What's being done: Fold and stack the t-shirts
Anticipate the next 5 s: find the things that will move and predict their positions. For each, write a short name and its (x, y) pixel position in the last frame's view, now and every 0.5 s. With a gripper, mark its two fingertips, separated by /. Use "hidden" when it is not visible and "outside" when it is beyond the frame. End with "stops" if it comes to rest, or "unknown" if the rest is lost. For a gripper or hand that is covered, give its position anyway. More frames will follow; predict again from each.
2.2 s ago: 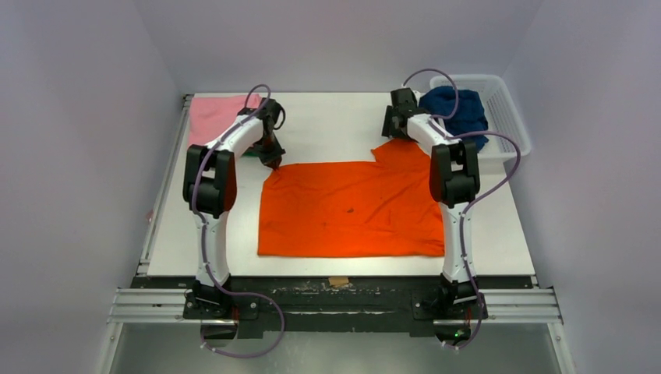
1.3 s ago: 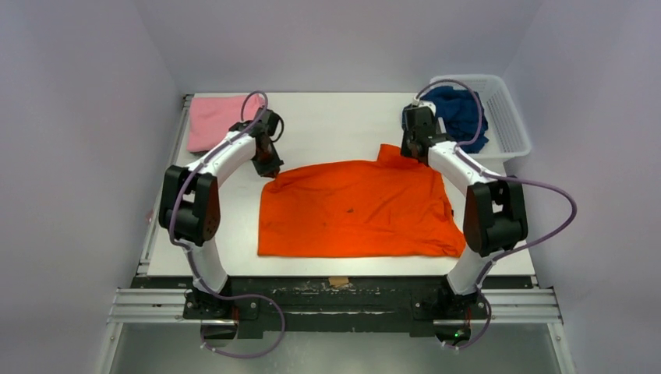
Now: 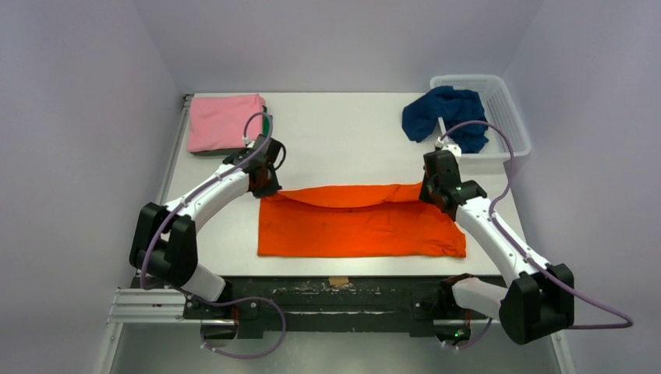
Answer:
orange t-shirt: (357, 221) (357, 222) (357, 222) (357, 222) (357, 222) (348, 202) (346, 186) stops
robot's left gripper: (271, 194)/(271, 194) (248, 212)/(277, 203) (278, 212)/(304, 205) (277, 212)/(304, 204) (284, 212)/(310, 206) (299, 233)/(324, 228) (339, 234)/(365, 231) (341, 233)/(368, 235) (295, 253)/(319, 255) (313, 254)/(320, 254) (320, 253)/(320, 253)
robot's right gripper: (428, 193)/(428, 193) (417, 220)/(437, 228) (387, 202)/(410, 207) (381, 221)/(402, 223) (389, 224)/(414, 232) (376, 159)/(396, 172) (334, 116)/(352, 123) (333, 117)/(352, 122) (368, 182)/(390, 187) (369, 240)/(384, 243) (374, 250)/(374, 250)

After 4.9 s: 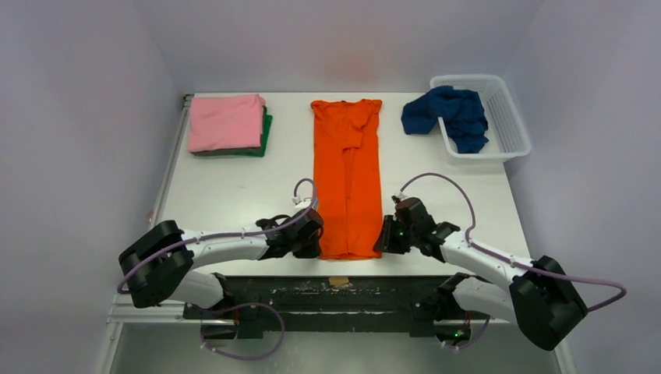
orange t-shirt: (346, 180) (347, 192) (347, 176) (347, 164) (347, 160) (347, 160) (347, 160) (347, 160) (343, 174) (339, 191) (341, 190)
robot's left gripper: (320, 253)/(320, 253) (316, 270)/(316, 270) (330, 210)/(330, 210) (322, 170)/(322, 170) (318, 160)/(328, 158) (302, 176)/(325, 170) (309, 208)/(322, 205) (317, 206)/(317, 206) (314, 220)/(314, 220) (307, 240)/(307, 240) (305, 192)/(305, 192)
robot's right gripper: (374, 248)/(377, 248) (377, 261)/(377, 261) (370, 210)/(370, 210) (374, 172)/(374, 172) (368, 153)/(378, 159) (375, 171)/(390, 178) (371, 199)/(384, 203) (377, 207)/(381, 208) (378, 219)/(378, 219) (385, 234)/(385, 234) (381, 188)/(381, 188)

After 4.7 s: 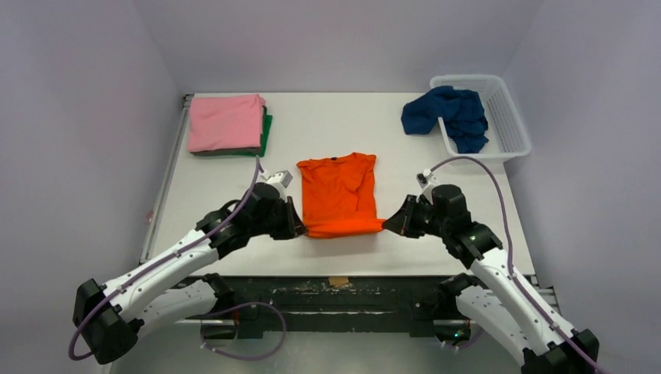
orange t-shirt: (339, 195) (342, 187) (340, 184) (339, 182) (338, 181) (330, 171) (293, 132) (263, 117) (254, 107) (242, 114) (234, 118)
robot's left gripper: (307, 229)/(307, 229) (307, 177)/(307, 177) (304, 161)/(304, 161) (292, 169)/(316, 160) (311, 181)/(322, 177) (308, 160)/(308, 160) (280, 112)/(280, 112) (254, 98)/(254, 98) (245, 87)/(246, 87) (216, 96)/(216, 96) (211, 109)/(211, 109)
robot's right gripper: (384, 224)/(384, 224) (383, 170)/(383, 170) (373, 150)/(373, 150) (370, 145)/(388, 153) (385, 166)/(405, 174) (394, 165)/(416, 172) (404, 161)/(428, 169) (405, 161)/(429, 170) (408, 162)/(432, 172) (408, 165)/(433, 175) (408, 170)/(432, 179)

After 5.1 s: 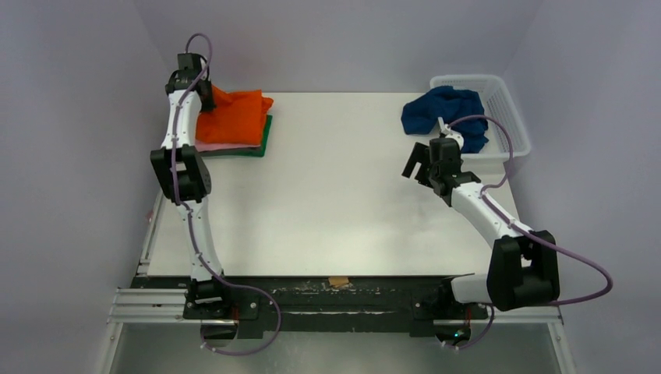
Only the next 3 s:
robot's left gripper: (205, 110)/(207, 109) (188, 111)/(215, 105) (212, 91)/(236, 87) (216, 105)/(237, 99) (215, 100)/(234, 91) (202, 65)/(227, 55) (275, 188)/(302, 189)
robot's right gripper: (408, 169)/(432, 178) (409, 168)/(434, 178) (411, 169)/(436, 178) (413, 168)/(438, 178) (412, 170)/(436, 180) (414, 162)/(439, 172) (416, 178)/(441, 189)

